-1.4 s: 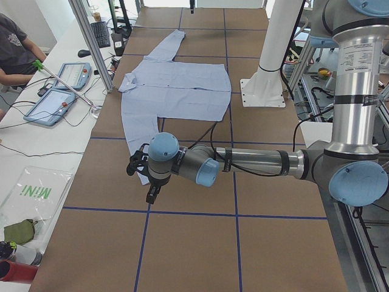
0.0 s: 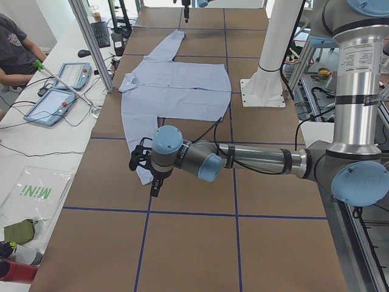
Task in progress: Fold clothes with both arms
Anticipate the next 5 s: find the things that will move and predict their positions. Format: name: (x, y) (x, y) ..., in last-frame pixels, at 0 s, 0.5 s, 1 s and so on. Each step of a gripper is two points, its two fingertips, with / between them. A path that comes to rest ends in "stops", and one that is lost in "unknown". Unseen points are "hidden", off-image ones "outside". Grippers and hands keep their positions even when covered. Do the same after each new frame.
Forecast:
robot's right gripper: (187, 24)/(188, 20) (182, 31)/(184, 27) (182, 34)/(185, 29) (184, 36)/(186, 32) (184, 36)/(186, 33) (183, 35)/(186, 32) (183, 35)/(186, 32) (183, 35)/(186, 32) (184, 35)/(185, 34) (183, 33)/(183, 33) (171, 31)/(171, 31)

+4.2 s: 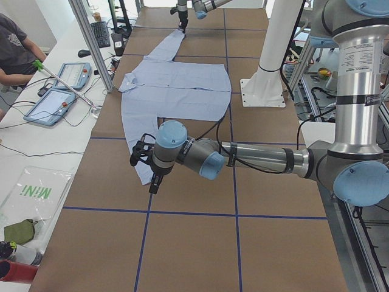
robot's left gripper: (153, 189)/(160, 169) (153, 189)/(160, 169) (154, 189)/(160, 169) (154, 189)/(161, 169) (154, 188)/(161, 168) (154, 188)/(161, 168) (153, 187)/(160, 167) (154, 188)/(158, 168) (159, 185)/(160, 167) (157, 179)/(156, 165) (159, 176)/(159, 166)
robot's right gripper: (185, 34)/(185, 34) (180, 31)/(180, 31) (168, 35)/(168, 35) (161, 55)/(161, 55) (157, 78)/(157, 78) (157, 84)/(157, 83) (156, 89)/(158, 87) (156, 84)/(162, 80) (164, 64)/(169, 62) (167, 53)/(172, 51) (168, 52)/(173, 50)

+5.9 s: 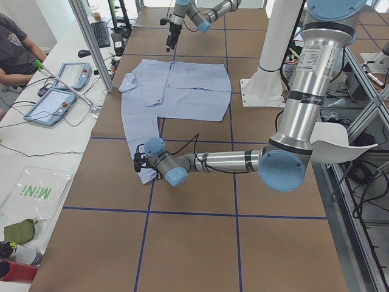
light blue shirt: (170, 99) (171, 97) (172, 94) (174, 92) (176, 90) stops
robot's left gripper: (160, 169)/(160, 169) (150, 137)/(150, 137) (149, 87)/(149, 87) (160, 57)/(160, 57) (169, 54)/(169, 54) (170, 55)/(168, 49) (176, 60)/(174, 47) (181, 76)/(182, 62) (182, 83)/(183, 70) stops
robot's right gripper: (168, 53)/(173, 50) (167, 49)/(172, 47) (170, 39)/(174, 37) (171, 34)/(175, 32) (170, 33)/(175, 31) (170, 33)/(175, 31) (174, 39)/(179, 37) (195, 56)/(201, 54) (213, 63)/(220, 59) (216, 66)/(222, 62) (218, 67)/(224, 63)

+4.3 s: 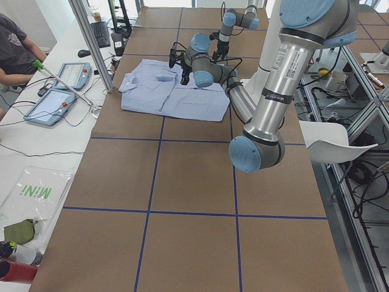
robot's left gripper: (182, 83)/(183, 69) (181, 82)/(183, 68) (182, 81)/(183, 67) (182, 81)/(183, 67) (182, 82)/(183, 67) (182, 82)/(182, 67) (187, 86)/(186, 72) (206, 107)/(203, 93) (215, 115)/(211, 104) (218, 119)/(214, 108) (220, 122)/(216, 113)
robot's right gripper: (215, 65)/(222, 61) (216, 66)/(223, 62) (220, 67)/(226, 64) (221, 68)/(226, 64) (222, 68)/(226, 65) (224, 67)/(225, 66) (224, 65)/(224, 65) stops

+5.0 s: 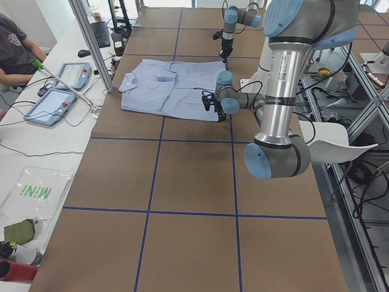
light blue shirt: (177, 90) (177, 90) (177, 90) (177, 90) (177, 90) (178, 90) (182, 89) (180, 88) (175, 89) (170, 89) (167, 89)
robot's left gripper: (220, 122)/(216, 113) (221, 123)/(218, 115) (221, 123)/(218, 116) (220, 123)/(218, 117) (220, 122)/(219, 119) (220, 116)/(220, 116) (234, 107)/(234, 107) (238, 104)/(238, 104) (218, 95)/(218, 95) (200, 90)/(199, 90) (179, 94)/(179, 94)
robot's right gripper: (224, 63)/(224, 63) (224, 63)/(224, 63) (224, 63)/(224, 63) (224, 63)/(224, 63) (224, 63)/(224, 63) (224, 63)/(224, 63) (225, 60)/(225, 60) (225, 57)/(225, 57) (211, 48)/(211, 48) (197, 36)/(197, 36) (183, 39)/(183, 40)

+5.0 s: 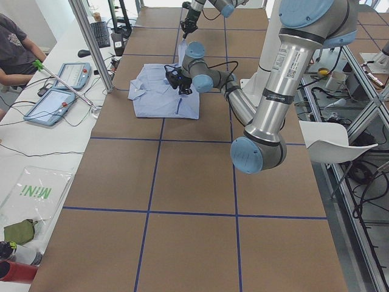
robot's left gripper: (178, 94)/(178, 94) (164, 103)/(164, 103) (151, 108)/(151, 108) (146, 111)/(146, 111) (144, 112)/(144, 112) (143, 113)/(143, 113) (139, 114)/(137, 110) stops
robot's right gripper: (183, 40)/(183, 40) (170, 45)/(170, 45) (161, 53)/(162, 53) (157, 55)/(157, 55) (155, 56)/(155, 56) (154, 57)/(154, 57) (151, 56)/(154, 57) (152, 54)/(160, 55) (177, 58)/(184, 59) (184, 62)/(191, 62) (184, 63)/(190, 63)

